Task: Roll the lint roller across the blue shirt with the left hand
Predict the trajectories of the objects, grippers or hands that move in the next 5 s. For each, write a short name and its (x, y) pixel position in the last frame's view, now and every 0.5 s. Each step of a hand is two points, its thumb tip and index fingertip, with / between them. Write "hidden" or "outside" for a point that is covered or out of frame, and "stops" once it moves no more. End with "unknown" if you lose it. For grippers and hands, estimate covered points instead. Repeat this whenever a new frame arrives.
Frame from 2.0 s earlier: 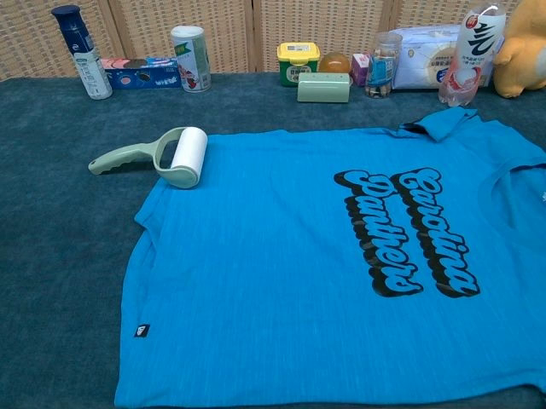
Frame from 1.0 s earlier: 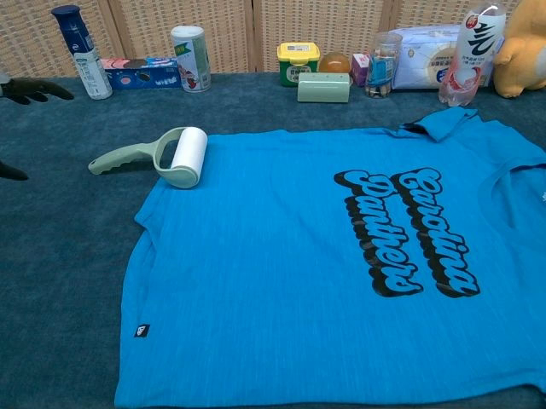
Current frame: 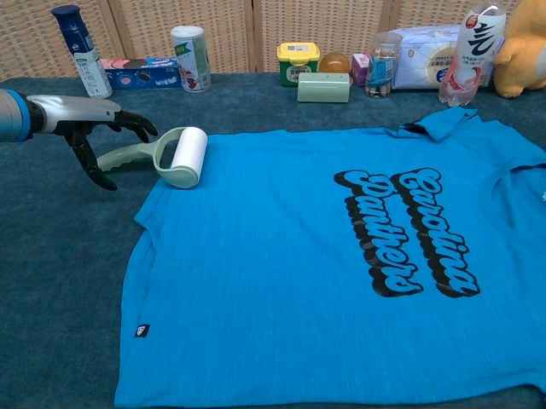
green lint roller: (160, 158) (160, 158) (151, 160) (151, 149) (165, 131) (165, 140) (179, 145) (179, 154) (194, 156) (219, 157) (244, 157)
five-fingered robot hand: (116, 188)/(157, 135) (121, 199)/(152, 143) (136, 190)/(149, 145) (147, 167)/(154, 130) (164, 141)/(163, 115) (157, 141)/(163, 123) (171, 143)/(178, 124) (172, 151)/(180, 133) (188, 154)/(195, 135) (212, 155)/(219, 135) (236, 155)/(243, 136)

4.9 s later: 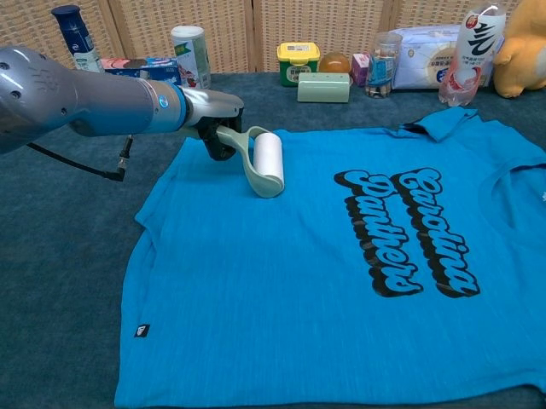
green lint roller: (240, 157) (260, 157) (275, 157) (292, 158) (308, 155) (316, 157) (303, 162) (257, 158) (213, 156) (190, 157) (175, 162)
five-fingered robot hand: (232, 155)/(239, 135) (252, 156)/(259, 136) (266, 156)/(274, 137) (283, 157)/(290, 138) (299, 155)/(306, 134) (306, 158)/(313, 137) (291, 165)/(299, 144) (247, 161)/(256, 140) (205, 158)/(213, 137) (183, 164)/(199, 137) (158, 162)/(190, 117)

